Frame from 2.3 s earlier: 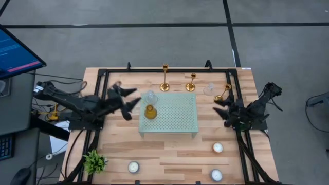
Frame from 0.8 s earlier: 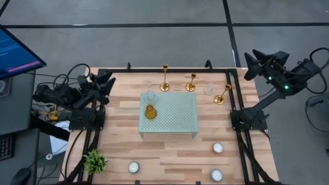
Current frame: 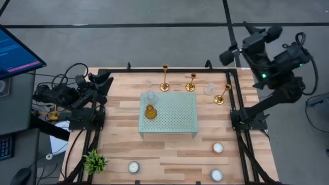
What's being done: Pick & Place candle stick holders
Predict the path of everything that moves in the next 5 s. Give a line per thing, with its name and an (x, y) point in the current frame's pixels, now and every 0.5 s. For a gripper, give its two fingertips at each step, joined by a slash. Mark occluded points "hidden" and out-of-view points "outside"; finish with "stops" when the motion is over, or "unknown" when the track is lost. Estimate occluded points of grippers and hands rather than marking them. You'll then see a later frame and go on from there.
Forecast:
robot's right gripper: (228, 30)/(241, 22) (202, 59)/(203, 51) (201, 60)/(208, 53) (207, 67)/(215, 60) (209, 85)/(215, 77) (207, 89)/(213, 81) (207, 90)/(213, 83) (208, 90)/(213, 84) (209, 89)/(212, 85) (210, 89)/(212, 86) (208, 91)/(213, 84)

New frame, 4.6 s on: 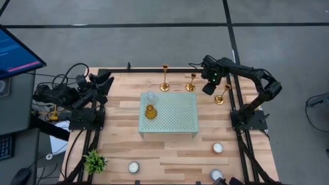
robot's right gripper: (210, 89)/(212, 86) (205, 91)/(211, 84) (205, 89)/(210, 83) (206, 88)/(209, 84) (207, 88)/(209, 85) (203, 89)/(208, 83) (201, 87)/(206, 81) (199, 89)/(204, 83) (200, 87)/(203, 84) stops

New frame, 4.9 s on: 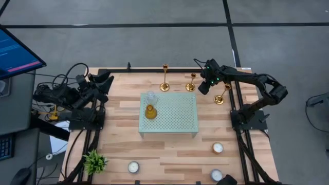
clear glass candlestick holder: (209, 89) (208, 84) (206, 72) (196, 78) (185, 98) (167, 118) (154, 123) stops
robot's right gripper: (201, 86)/(203, 83) (203, 81)/(206, 78) (206, 71)/(209, 68) (196, 78)/(198, 74) (182, 102)/(183, 97) (165, 121)/(165, 115) (152, 127)/(152, 122) (151, 124)/(151, 119) stops

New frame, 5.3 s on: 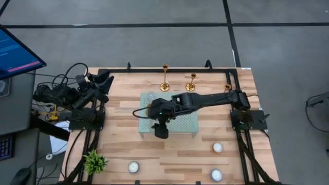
robot's left gripper: (111, 70)/(114, 76) (111, 70)/(114, 76) (111, 70)/(114, 76) (111, 71)/(114, 76) (111, 71)/(114, 76) (112, 73)/(115, 79) (113, 77)/(114, 83) (113, 82)/(113, 89) stops
robot's right gripper: (152, 128)/(153, 119) (161, 129)/(162, 121) (163, 122)/(163, 122) (158, 123)/(158, 123) (162, 113)/(162, 113) (195, 95)/(195, 95) (202, 89)/(209, 82) (206, 117)/(214, 110) (217, 147)/(226, 138) (218, 151)/(226, 142) (215, 152)/(223, 143)

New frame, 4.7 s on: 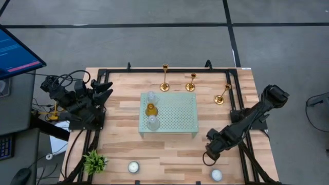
white candle in peach jar: hidden hidden hidden hidden hidden hidden hidden hidden (183, 107) (176, 104) (168, 100)
robot's right gripper: (215, 153)/(223, 143) (213, 154)/(220, 144) (214, 153)/(220, 144) (215, 153)/(221, 145) (216, 153)/(221, 146) (217, 152)/(223, 144) (210, 138)/(216, 130) (195, 125)/(199, 116) (176, 110)/(180, 102) (167, 105)/(170, 96) (165, 103)/(168, 94)

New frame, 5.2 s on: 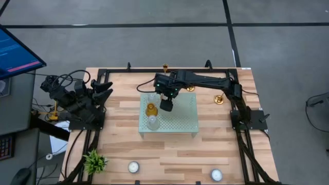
robot's right gripper: (164, 104)/(167, 95) (164, 104)/(167, 95) (164, 104)/(168, 94) (183, 108)/(187, 97) (203, 149)/(208, 137) (220, 175)/(228, 164) (218, 178)/(223, 166) (216, 178)/(219, 166) (216, 181)/(220, 167) stops

